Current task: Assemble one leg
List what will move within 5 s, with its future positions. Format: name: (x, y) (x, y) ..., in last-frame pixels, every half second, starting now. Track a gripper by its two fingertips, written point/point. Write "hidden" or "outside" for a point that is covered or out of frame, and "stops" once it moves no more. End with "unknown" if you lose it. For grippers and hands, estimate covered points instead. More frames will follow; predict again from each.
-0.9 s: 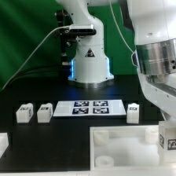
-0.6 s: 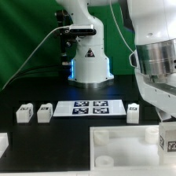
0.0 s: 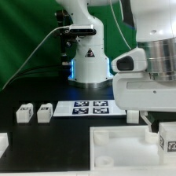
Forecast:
white tagged table leg: (169, 144) (169, 144) (168, 144) (169, 145) (169, 145) (169, 145) (169, 145) (169, 145) (169, 144) (168, 142) (166, 142)
white square tabletop: (133, 149) (133, 149) (133, 149) (133, 149) (134, 149) (134, 149) (134, 149) (134, 149) (134, 148) (133, 146) (132, 143)
robot gripper: (155, 133)/(174, 139) (147, 143)/(174, 136) (156, 139)/(174, 139) (162, 137)/(174, 142) (168, 135)/(174, 146) (157, 134)/(174, 146) (151, 137)/(174, 142) (156, 140)/(174, 139) (162, 136)/(174, 139) (164, 132)/(174, 140) (164, 133)/(168, 145)

